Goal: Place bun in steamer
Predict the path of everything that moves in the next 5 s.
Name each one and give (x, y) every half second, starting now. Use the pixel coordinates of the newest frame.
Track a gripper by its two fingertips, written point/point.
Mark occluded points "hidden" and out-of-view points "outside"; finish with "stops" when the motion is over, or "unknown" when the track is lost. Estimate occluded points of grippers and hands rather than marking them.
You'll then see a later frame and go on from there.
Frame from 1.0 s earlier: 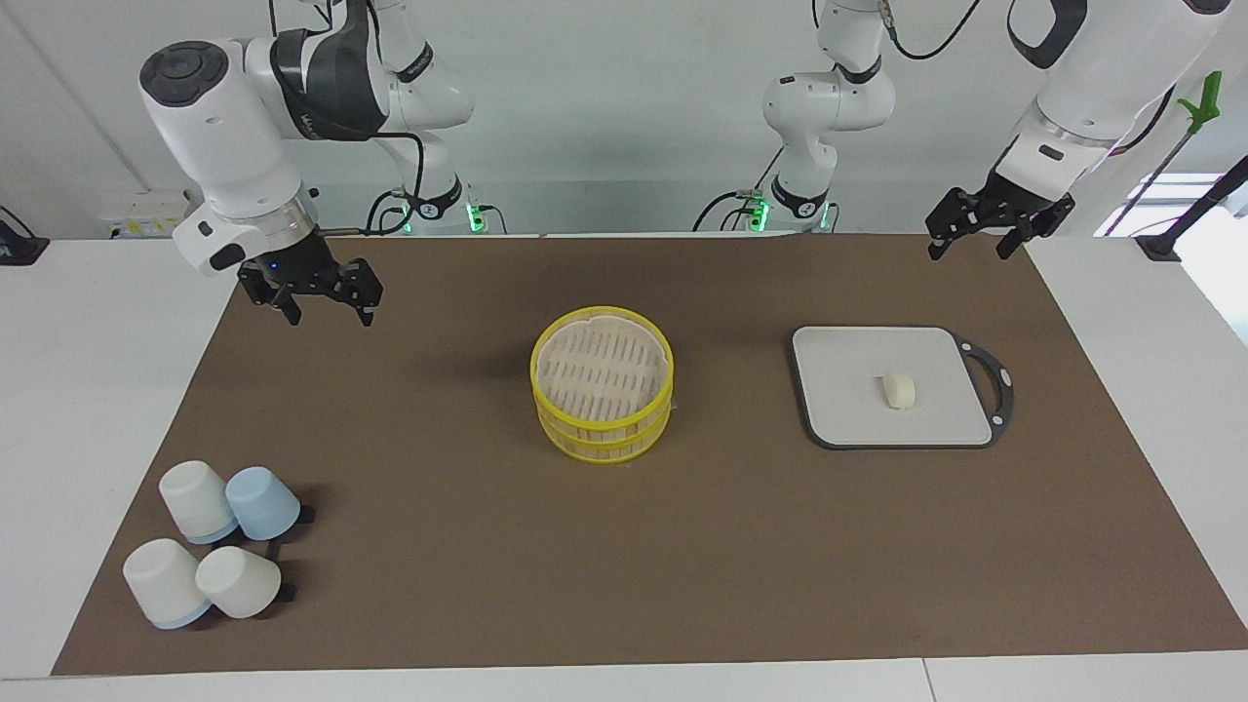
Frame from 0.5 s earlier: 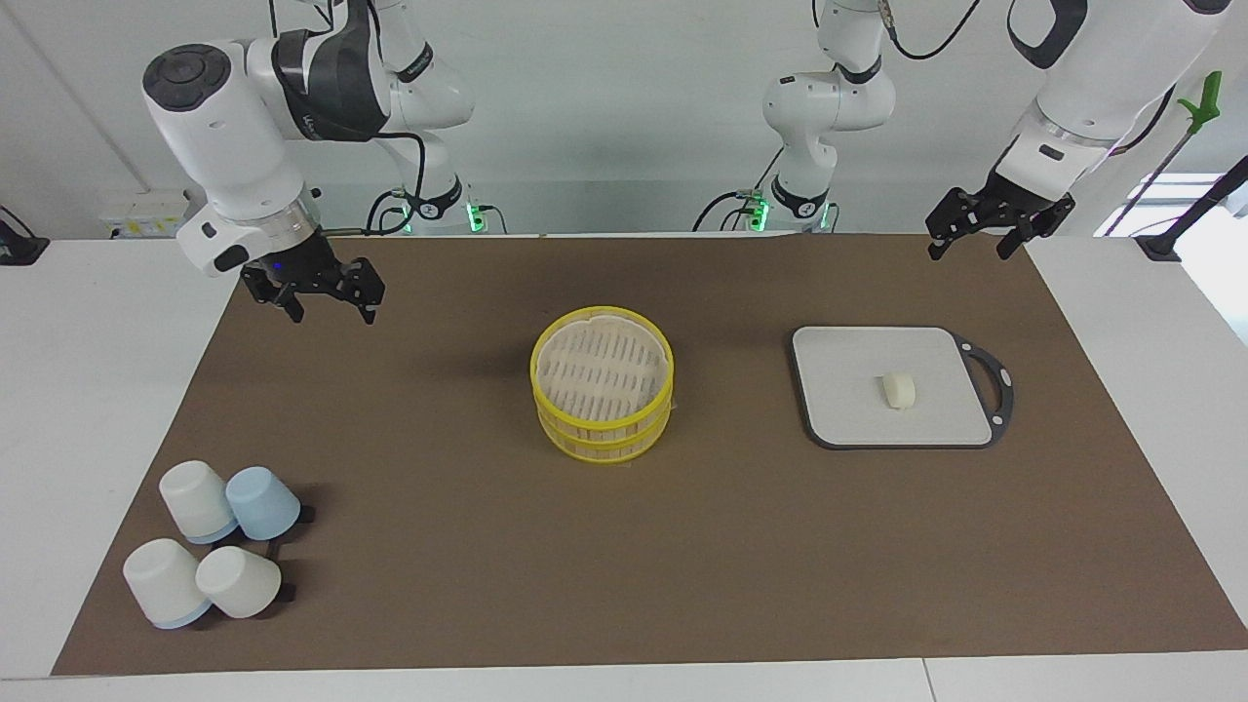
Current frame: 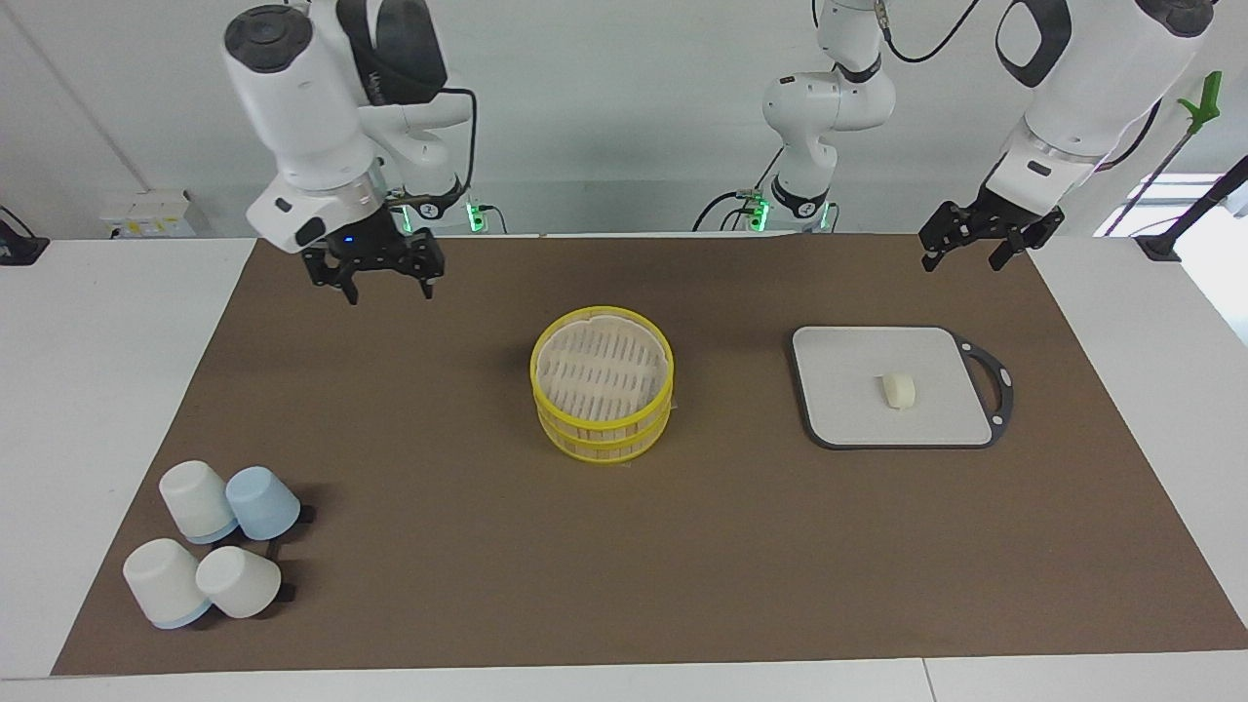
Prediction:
yellow-rimmed steamer lid: (603, 372) (603, 372) (603, 372) (603, 372) (602, 371) (601, 368) (509, 375) (363, 383) (296, 376) (307, 366) (314, 366)
small white bun: (899, 392) (899, 392) (899, 392) (899, 392) (900, 381) (902, 346) (884, 317) (779, 322) (663, 350) (630, 377) (628, 388)
robot's left gripper: (932, 267)/(993, 265) (903, 326)/(958, 323) (884, 376)/(934, 374) (880, 392)/(918, 391) (895, 391)/(902, 391) (894, 349)/(904, 349) (890, 303)/(901, 302) (772, 319)/(783, 317) (625, 366)/(635, 364) (613, 393)/(628, 389) (623, 385)/(673, 368)
robot's right gripper: (360, 300)/(429, 296) (588, 338)/(651, 339) (634, 367)/(692, 370) (633, 361)/(687, 361) (648, 359)/(677, 358) (667, 360)/(673, 360) (615, 355)/(621, 355) (417, 363)/(423, 362) (385, 334)/(391, 332) stops

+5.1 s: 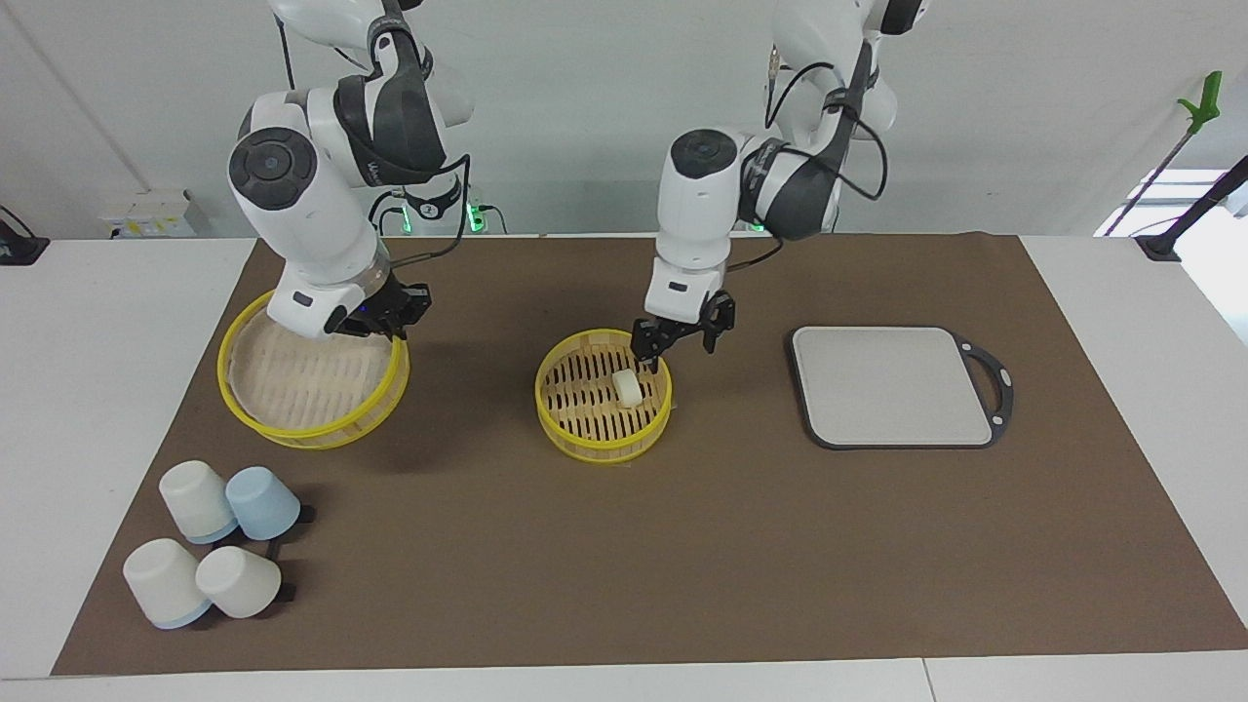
yellow-rimmed steamer lid: (314, 367) (500, 351) (591, 392) (593, 401) (595, 405) (598, 390) (603, 370) stops
robot's left gripper: (648, 374)/(699, 355) (824, 311)/(880, 296) (902, 295)/(960, 283) (901, 280)/(960, 271) (906, 275)/(964, 267) (917, 265)/(976, 257) stops
robot's right gripper: (395, 337)/(401, 336) (582, 333)/(588, 333) (652, 370)/(660, 370) (657, 372)/(666, 372) (648, 374)/(665, 374) (656, 375)/(664, 375) (667, 364)/(672, 364) (665, 374)/(680, 373) (631, 374)/(687, 373) (467, 345)/(532, 350) (339, 334)/(406, 337)

